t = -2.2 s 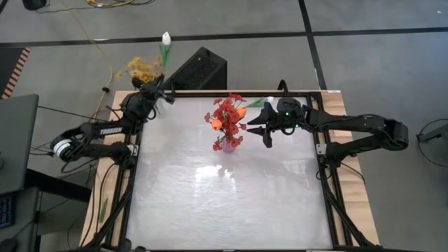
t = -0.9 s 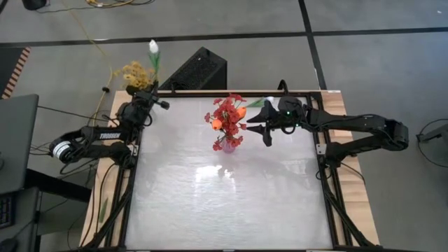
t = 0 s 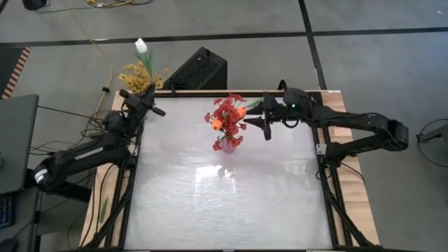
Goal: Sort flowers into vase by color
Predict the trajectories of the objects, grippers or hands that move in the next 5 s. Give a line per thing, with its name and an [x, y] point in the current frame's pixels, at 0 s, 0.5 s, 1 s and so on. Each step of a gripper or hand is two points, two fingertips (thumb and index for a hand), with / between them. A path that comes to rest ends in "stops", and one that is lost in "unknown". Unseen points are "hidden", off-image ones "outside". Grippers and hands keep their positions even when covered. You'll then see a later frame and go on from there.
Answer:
white tulip: [149, 71] [188, 75] [212, 68] [215, 72] [216, 80] [213, 90] [212, 90] [209, 83] [202, 77] [183, 78] [163, 79]
robot's left gripper: [155, 85]/[155, 85] [188, 90]/[188, 90] [208, 82]/[208, 82] [210, 86]/[210, 86] [210, 91]/[211, 94] [209, 98]/[211, 103] [210, 101]/[211, 104] [210, 103]/[210, 104] [198, 89]/[198, 89] [157, 73]/[157, 73] [157, 87]/[157, 87]
robot's right gripper: [243, 121]/[244, 114] [226, 94]/[226, 88] [211, 87]/[210, 80] [210, 85]/[209, 79] [210, 90]/[210, 90] [208, 99]/[208, 99] [208, 101]/[208, 100] [208, 102]/[208, 101] [216, 97]/[215, 88] [228, 95]/[228, 84] [229, 97]/[228, 85]

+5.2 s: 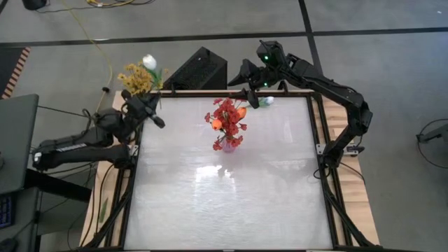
white tulip: [155, 80] [157, 82] [159, 83] [160, 85] [156, 83] [156, 85] [154, 84] [152, 83] [149, 83] stops
robot's left gripper: [161, 93]/[161, 93] [161, 95]/[161, 95] [157, 94]/[157, 94] [158, 95]/[158, 95] [154, 90]/[154, 90] [154, 94]/[154, 94] [153, 91]/[153, 91] [152, 92]/[152, 92] [149, 88]/[149, 88] stops
robot's right gripper: [229, 97]/[228, 86] [232, 100]/[231, 90] [236, 98]/[236, 89] [233, 104]/[233, 94] [233, 108]/[232, 98] [232, 111]/[231, 101] [232, 112]/[231, 102] [231, 116]/[230, 106] [230, 120]/[228, 110] stops

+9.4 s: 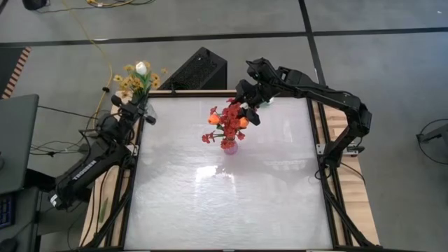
white tulip: [146, 88] [147, 93] [144, 93] [140, 92] [143, 92] [147, 94] [150, 96] [151, 98] stops
yellow flower bunch: [140, 86] [140, 86] [140, 87] [140, 87] [138, 90] [140, 92] [142, 93] [145, 93] stops
robot's left gripper: [147, 94]/[147, 94] [148, 95]/[148, 95] [148, 98]/[148, 98] [148, 98]/[148, 98] [151, 101]/[151, 101] [153, 107]/[153, 107] [154, 107]/[157, 109] [156, 110]/[162, 113] [151, 112]/[157, 114] [156, 121]/[161, 124] [159, 126]/[164, 128]
robot's right gripper: [231, 119]/[229, 108] [231, 120]/[230, 109] [231, 120]/[230, 110] [237, 116]/[236, 106] [245, 109]/[244, 99] [246, 111]/[245, 100] [248, 113]/[247, 102] [256, 103]/[255, 93] [259, 96]/[258, 86] [259, 92]/[257, 84] [254, 98]/[253, 90]

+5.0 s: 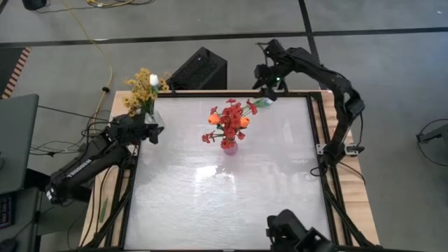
white tulip: [249, 106] [249, 106] [249, 106] [254, 104] hidden [250, 65] [215, 92] [203, 104] stops
human hand: outside outside [277, 241]/[280, 230] [278, 249]/[282, 241] [283, 250]/[288, 233] outside outside outside outside outside outside
robot's left gripper: [159, 126]/[164, 128] [165, 132]/[169, 136] [178, 133]/[181, 137] [188, 146]/[191, 151] [196, 141]/[198, 145] [198, 114]/[199, 117] [190, 105]/[189, 105] [196, 115]/[195, 115] [200, 116]/[201, 116] stops
robot's right gripper: [254, 98]/[253, 90] [251, 108]/[251, 100] [247, 114]/[246, 105] [255, 116]/[255, 116] [256, 67]/[256, 67] [239, 58]/[239, 58] [213, 94]/[213, 94] [201, 103]/[201, 103] stops

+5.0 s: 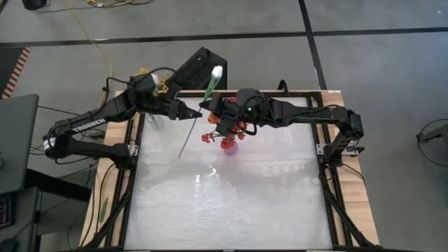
white tulip: [202, 104] [204, 103] [191, 77] [153, 54] [106, 49] [81, 48] [81, 60] [98, 76] [113, 84] [117, 85] [121, 86]
robot's left gripper: [201, 115]/[201, 115] [202, 113]/[202, 113] [198, 94]/[198, 94] [146, 57]/[146, 57] [103, 55]/[103, 55] [98, 56]/[98, 56] [95, 63]/[95, 63] [108, 82]/[108, 82] [124, 88]/[124, 88] [120, 84]/[120, 84] [127, 89]/[127, 89]
robot's right gripper: [201, 105]/[201, 104] [201, 105]/[200, 104] [205, 106]/[202, 102] [225, 91]/[225, 75] [237, 103]/[236, 89] [239, 107]/[237, 93] [243, 111]/[242, 98] stops

